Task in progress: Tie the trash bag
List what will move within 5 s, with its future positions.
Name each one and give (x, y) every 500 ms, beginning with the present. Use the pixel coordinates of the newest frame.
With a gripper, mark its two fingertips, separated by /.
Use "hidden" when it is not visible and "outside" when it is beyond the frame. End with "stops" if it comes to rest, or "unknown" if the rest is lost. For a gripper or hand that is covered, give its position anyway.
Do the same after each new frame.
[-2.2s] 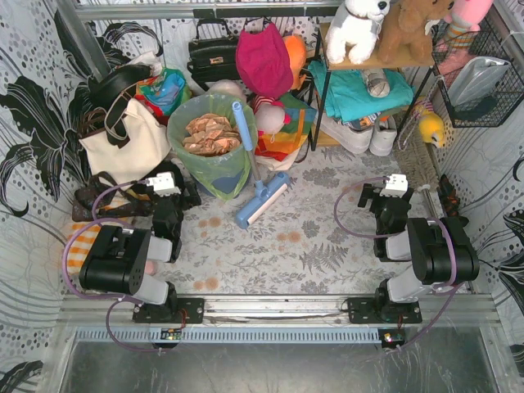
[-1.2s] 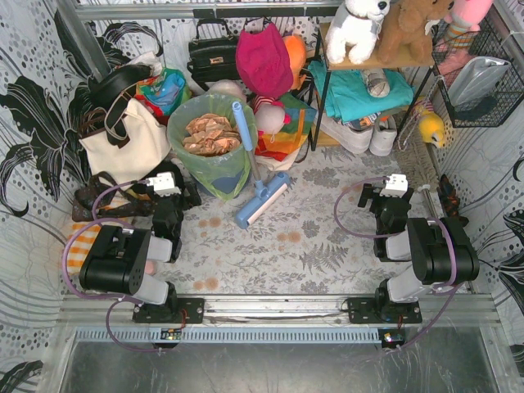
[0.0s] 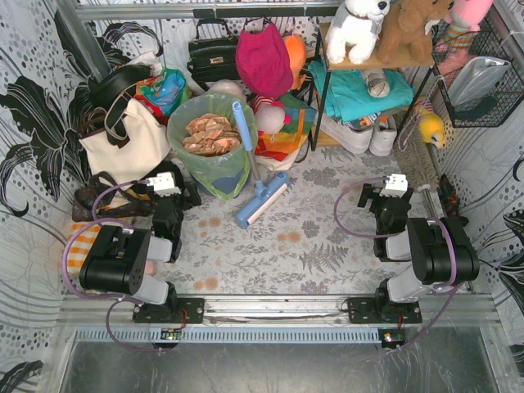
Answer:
blue lint roller mop: (257, 175) (257, 175) (257, 175) (257, 175) (257, 175) (257, 175) (257, 175) (256, 176) (256, 179) (275, 169) (329, 148)
robot's left gripper: (166, 185)/(192, 181) (166, 185)/(193, 182) (165, 171)/(193, 167) (155, 169)/(186, 164) (155, 179)/(185, 172) (156, 179)/(185, 173) (155, 178)/(184, 171) (151, 178)/(180, 171) stops
robot's right gripper: (366, 186)/(393, 189) (366, 187)/(393, 189) (369, 179)/(398, 181) (345, 174)/(370, 170) (292, 184)/(313, 168) (253, 180)/(273, 160) (247, 181)/(265, 164) (247, 177)/(256, 169) (250, 178)/(253, 175) (267, 173)/(270, 171) (327, 144)/(331, 143)

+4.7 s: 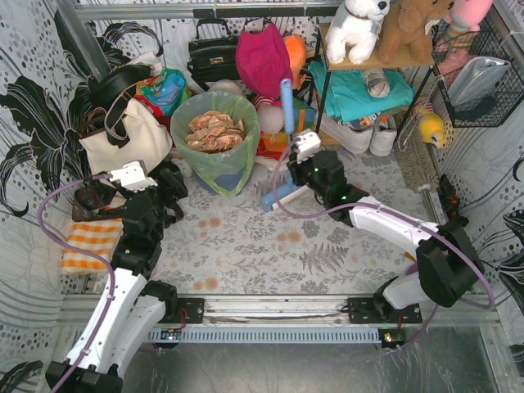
blue lint roller mop: (292, 159) (352, 141) (373, 142) (375, 138) stops
green trash bag with crumpled paper: (216, 142) (216, 142) (216, 142) (216, 142) (216, 142) (216, 142) (216, 142) (216, 142) (216, 142) (216, 142) (221, 152)
blue trash bin: (217, 146) (217, 146) (217, 146) (217, 146) (217, 146) (217, 146) (217, 146) (217, 146) (217, 146) (217, 146) (221, 156)
robot's left gripper: (149, 179)/(179, 171) (149, 179)/(178, 171) (148, 179)/(178, 171) (148, 180)/(178, 171) (147, 180)/(177, 172) (148, 178)/(178, 168) (153, 140)/(185, 132) (155, 147)/(186, 138) (158, 151)/(189, 143) (158, 151)/(189, 143) (160, 139)/(192, 132)
robot's right gripper: (287, 161)/(291, 159) (350, 138)/(354, 138) (371, 141)/(375, 141) (373, 137)/(377, 137) (368, 130)/(392, 129) (344, 132)/(366, 137) (292, 141)/(304, 150) (253, 139)/(260, 149) (239, 143)/(243, 149) (239, 145)/(239, 146) (247, 151)/(248, 153)

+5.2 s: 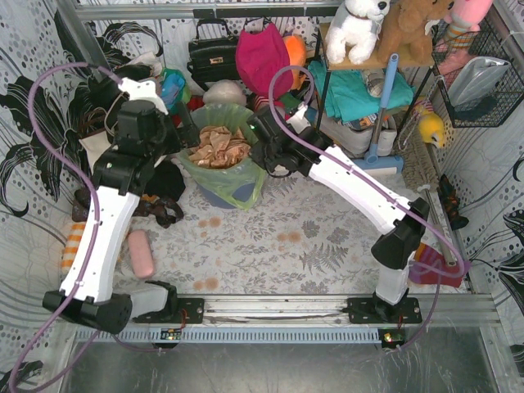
green trash bag with crumpled paper: (223, 155) (240, 168) (251, 174) (258, 177) (268, 184) (278, 196) (286, 208) (278, 203) (270, 199) stops
blue trash bin: (222, 160) (238, 174) (249, 182) (257, 185) (267, 193) (278, 204) (285, 215) (277, 212) (270, 209) stops
robot's left gripper: (165, 135)/(197, 129) (177, 139)/(206, 139) (202, 149)/(213, 150) (211, 159)/(215, 160) (223, 169)/(223, 169) (237, 200)/(237, 200) (236, 213)/(241, 213) (222, 221)/(241, 223) (203, 204)/(227, 204) (183, 219)/(205, 213) (205, 238)/(221, 231)
robot's right gripper: (252, 153)/(253, 154) (277, 167)/(278, 168) (292, 168)/(293, 169) (301, 169)/(302, 170) (311, 175)/(312, 175) (329, 191)/(329, 191) (323, 182)/(325, 182) (299, 166)/(308, 166) (307, 156)/(333, 155) (337, 187)/(358, 191) (319, 215)/(328, 219)

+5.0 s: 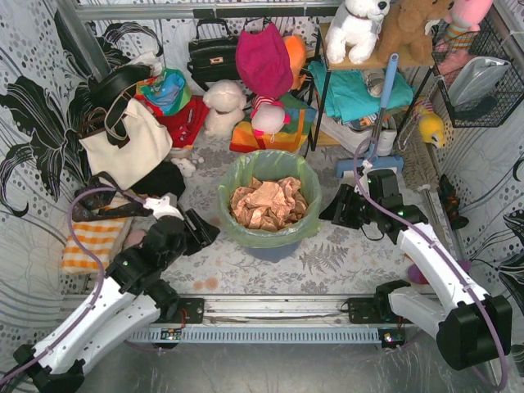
robot's left gripper: (203, 238)/(220, 231) (219, 241)/(234, 234) (222, 237)/(234, 230) (226, 234)/(236, 229) (233, 235)/(235, 235) (229, 226)/(229, 226) (217, 220)/(217, 220) (202, 214)/(204, 213) (216, 229)/(230, 223) (228, 231)/(238, 227) (232, 234)/(235, 233)
robot's right gripper: (319, 215)/(329, 219) (315, 215)/(324, 218) (316, 218)/(324, 221) (317, 222)/(326, 225) (318, 221)/(323, 224) (309, 225)/(316, 228) (316, 227)/(316, 227) (327, 220)/(327, 220) (319, 225)/(319, 225) (313, 226)/(313, 226) (314, 226)/(314, 226)

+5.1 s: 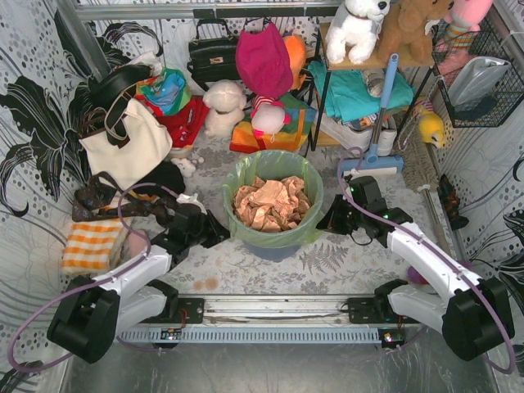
robot's left gripper: (231, 234)/(232, 233) (212, 222)/(212, 222) (203, 209)/(203, 209) (212, 235)/(226, 227) (228, 235)/(240, 229) (230, 239)/(241, 235) (226, 228)/(226, 228) (213, 208)/(213, 208) (211, 197)/(211, 197) (220, 196)/(220, 196) (220, 212)/(220, 212)
robot's right gripper: (316, 226)/(316, 226) (320, 226)/(320, 226) (324, 215)/(324, 215) (322, 215)/(322, 215) (318, 224)/(318, 224) (316, 224)/(316, 224) (322, 221)/(322, 221) (327, 208)/(327, 208) (327, 199)/(327, 199) (321, 195)/(321, 195) (328, 206)/(328, 206)

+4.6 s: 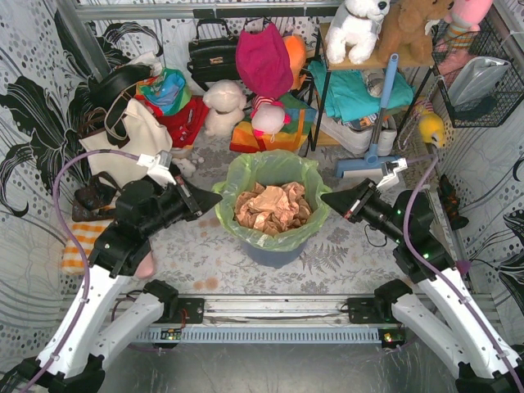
blue trash bin: (273, 214) (273, 218) (273, 221) (273, 221) (272, 214) (270, 209) (268, 212) (269, 218) (271, 224) (270, 226) (267, 221)
robot's left gripper: (222, 197)/(222, 197) (219, 217)/(219, 217) (218, 214)/(218, 214) (217, 201)/(217, 201) (218, 193)/(218, 193) (217, 172)/(217, 172) (225, 181)/(225, 181) (216, 216)/(216, 216) (218, 217)/(218, 217) (228, 199)/(228, 199) (214, 199)/(214, 199)
robot's right gripper: (321, 195)/(321, 195) (329, 210)/(329, 210) (334, 203)/(334, 203) (329, 193)/(329, 193) (329, 186)/(329, 186) (327, 168)/(327, 168) (317, 174)/(317, 174) (326, 203)/(326, 203) (322, 197)/(322, 197) (312, 170)/(312, 170) (318, 180)/(318, 180)

